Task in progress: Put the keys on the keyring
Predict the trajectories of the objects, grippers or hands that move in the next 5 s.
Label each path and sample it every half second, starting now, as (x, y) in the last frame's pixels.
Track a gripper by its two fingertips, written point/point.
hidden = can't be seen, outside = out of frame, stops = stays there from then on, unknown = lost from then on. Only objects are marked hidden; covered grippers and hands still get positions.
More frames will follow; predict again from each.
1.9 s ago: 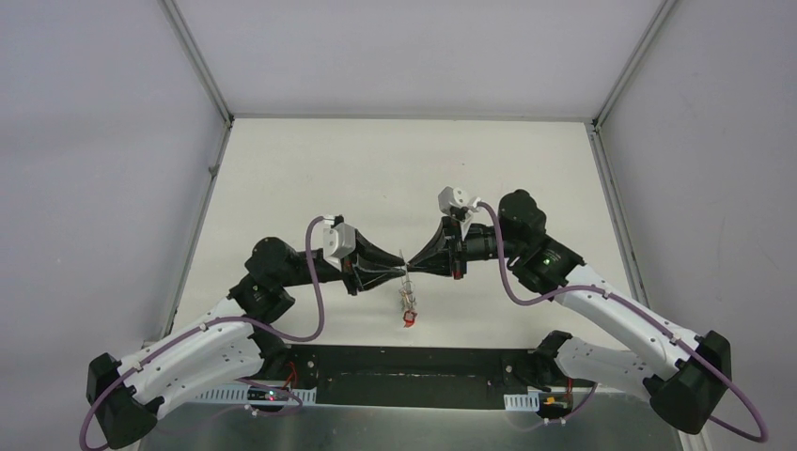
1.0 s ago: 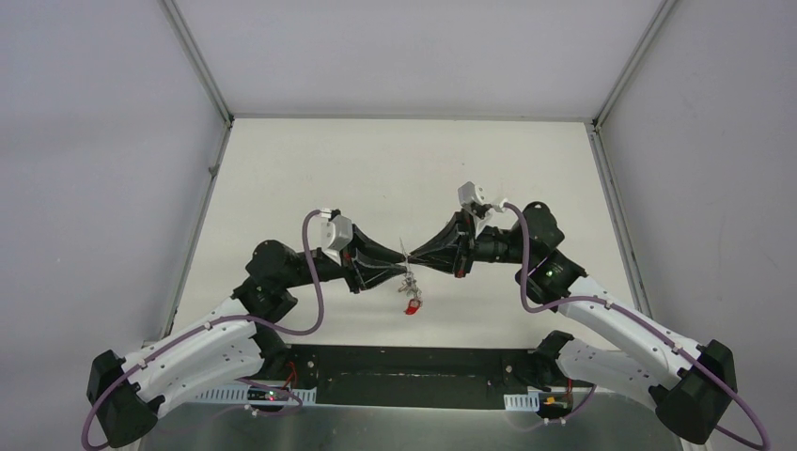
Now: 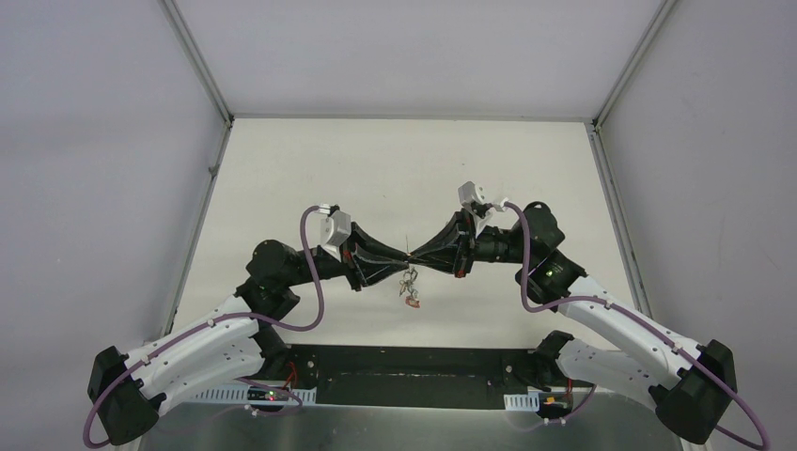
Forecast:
metal keyring with red and green tagged keys: (410, 280) (409, 283) (409, 285) (408, 283) (409, 285) (407, 284) (404, 289) (387, 293) stops
robot's left gripper: (407, 255)/(408, 262) (407, 258)/(407, 259) (406, 257)/(406, 258) (408, 258)/(408, 259) (407, 254)/(408, 261) (408, 256)/(408, 257) (402, 260)/(402, 261) (387, 271)/(387, 272) (386, 267)/(386, 269) stops
robot's right gripper: (407, 257)/(407, 257) (407, 259)/(407, 255) (413, 266)/(413, 255) (410, 263)/(411, 253) (408, 256)/(408, 256) (408, 256)/(408, 256) (409, 262)/(416, 226) (412, 249)/(426, 217) (414, 250)/(434, 224) (420, 252)/(448, 244) (435, 242)/(461, 236)

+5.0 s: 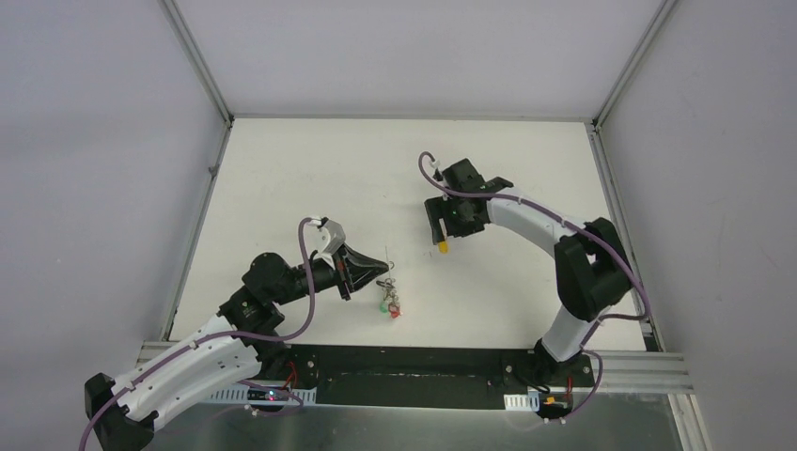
key with yellow tag: (443, 243) (444, 245) (444, 247) (443, 269) (442, 285) (441, 285) (438, 285) stops
robot's right gripper: (435, 241)/(460, 234) (437, 239)/(450, 234) (441, 237)/(441, 237) (437, 273)/(451, 270) (434, 276)/(444, 276) (441, 279)/(450, 278) (442, 280)/(445, 280) (438, 279)/(439, 279) (439, 282)/(442, 283) (442, 283)/(442, 283) (444, 275)/(444, 275)

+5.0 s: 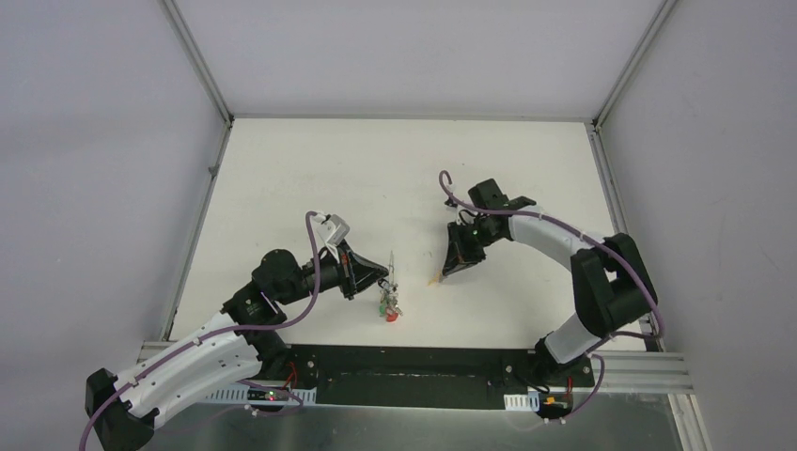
metal keyring with red and green tagged keys: (390, 292) (389, 290) (389, 285) (392, 286) (400, 288) (407, 293) stops
key with yellow tag: (437, 279) (447, 240) (458, 236) (444, 249) (435, 258) (425, 274) (422, 272) (420, 282) stops
robot's left gripper: (388, 268)/(388, 269) (386, 266)/(387, 266) (387, 262)/(388, 263) (392, 262)/(393, 263) (401, 262)/(401, 263) (407, 267)/(408, 267) (409, 270)/(409, 271) stops
robot's right gripper: (444, 272)/(444, 272) (453, 232)/(453, 232) (463, 231)/(463, 231) (448, 245)/(448, 244) (440, 256)/(440, 256) (428, 271)/(428, 271) (427, 269)/(427, 269) (422, 280)/(422, 280) (420, 273)/(420, 273) stops

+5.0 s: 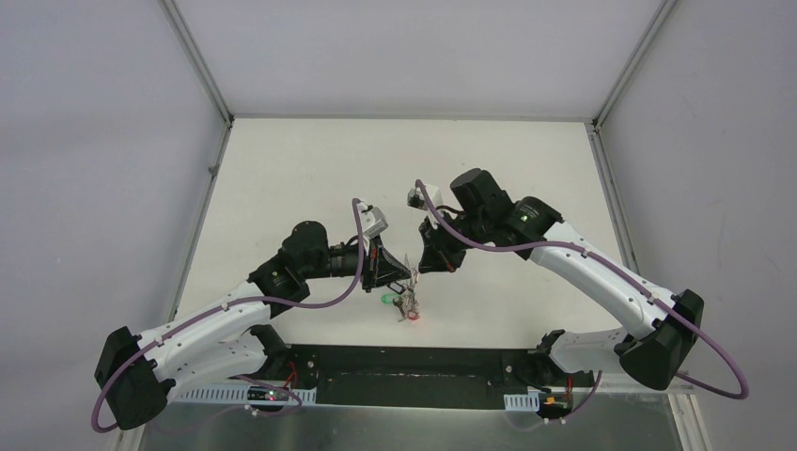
robot's left gripper: (412, 272)/(412, 273) (411, 270)/(411, 271) (410, 270)/(410, 270) (409, 270)/(409, 271) (406, 270)/(406, 271) (406, 269)/(406, 270) (406, 269)/(406, 270) (406, 270)/(406, 271) (404, 265)/(405, 277) (402, 259)/(404, 280) (411, 260)/(412, 279)
robot's right gripper: (420, 268)/(420, 268) (421, 269)/(421, 269) (424, 270)/(431, 258) (427, 256)/(443, 231) (419, 279)/(424, 241) (411, 274)/(410, 258) (408, 275)/(408, 268) (408, 271)/(408, 270) (409, 272)/(409, 271) (418, 269)/(418, 269) (425, 272)/(425, 272)

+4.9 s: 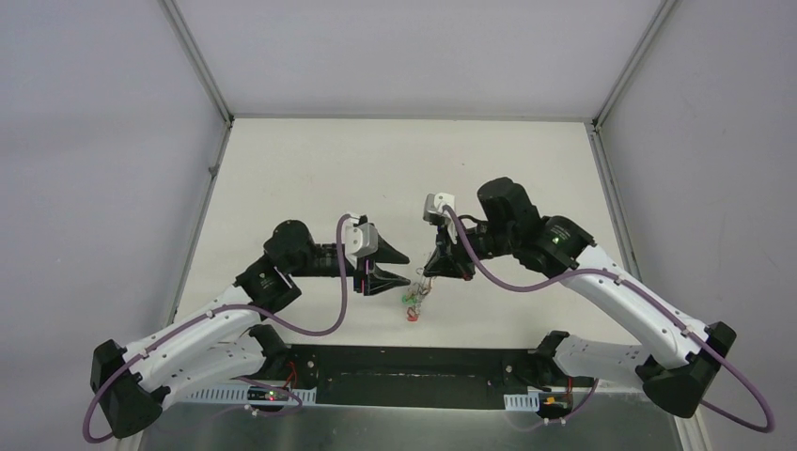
key with yellow tag: (427, 283) (428, 285) (428, 286) (425, 283) (420, 276) (417, 272) (415, 273) (415, 275) (416, 278) stops
robot's left gripper: (410, 260)/(411, 279) (418, 264)/(418, 276) (421, 268)/(421, 275) (422, 273)/(422, 274) (412, 270)/(412, 271) (408, 264)/(408, 265) (408, 264)/(408, 265) (409, 265)/(409, 267) (409, 266)/(409, 267) (408, 269)/(408, 270) (405, 273)/(405, 274)
robot's right gripper: (424, 271)/(424, 271) (423, 276)/(423, 276) (422, 277)/(422, 277) (422, 276)/(422, 276) (423, 283)/(425, 260) (416, 279)/(418, 256) (416, 274)/(416, 255) (412, 272)/(412, 253) (411, 273)/(412, 255) (414, 273)/(414, 255) (415, 277)/(418, 235)

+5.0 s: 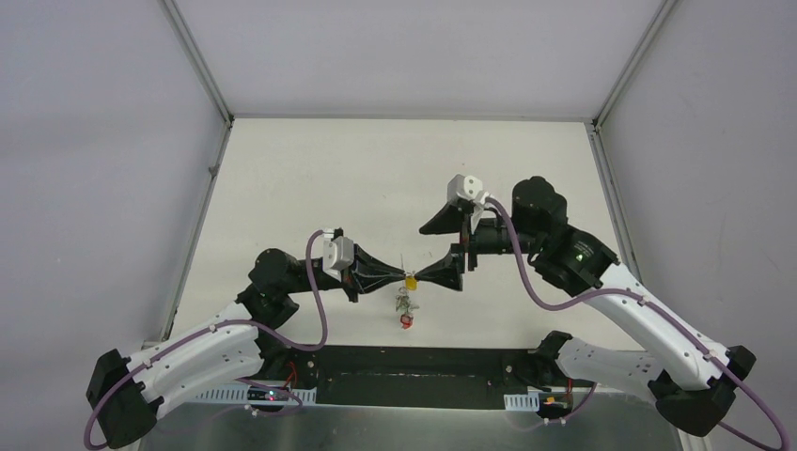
robot's right gripper: (414, 273)/(419, 231) (416, 254)/(422, 224) (418, 281)/(415, 256) (408, 277)/(406, 267) (406, 275)/(406, 275) (412, 272)/(412, 271) (417, 274)/(417, 274) (417, 279)/(417, 279) stops

